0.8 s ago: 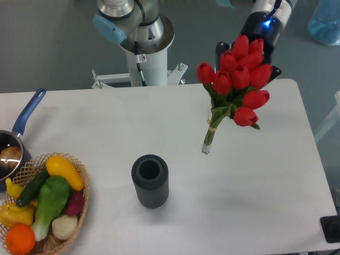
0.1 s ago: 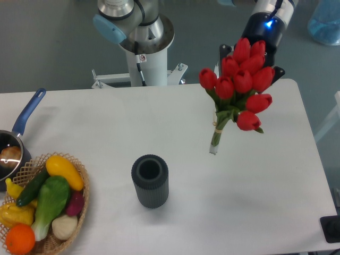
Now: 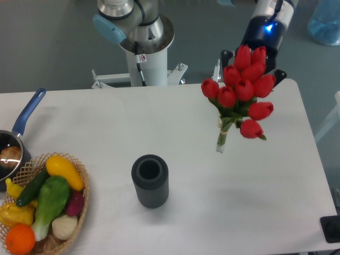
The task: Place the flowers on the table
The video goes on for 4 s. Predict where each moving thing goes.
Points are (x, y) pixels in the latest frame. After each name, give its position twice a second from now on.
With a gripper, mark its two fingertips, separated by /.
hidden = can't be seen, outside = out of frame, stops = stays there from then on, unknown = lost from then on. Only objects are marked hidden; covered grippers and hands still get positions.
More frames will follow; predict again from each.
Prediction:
red tulip bouquet: (242, 93) (243, 127) (242, 145) (234, 151) (225, 158) (219, 163) (215, 170) stops
gripper: (244, 110)/(227, 104) (249, 135)/(234, 132) (255, 139)/(242, 136) (246, 146)/(234, 142) (237, 150)/(226, 146) (230, 159)/(218, 154) (236, 161)/(215, 152) (245, 156)/(217, 146) (268, 143)/(235, 135)

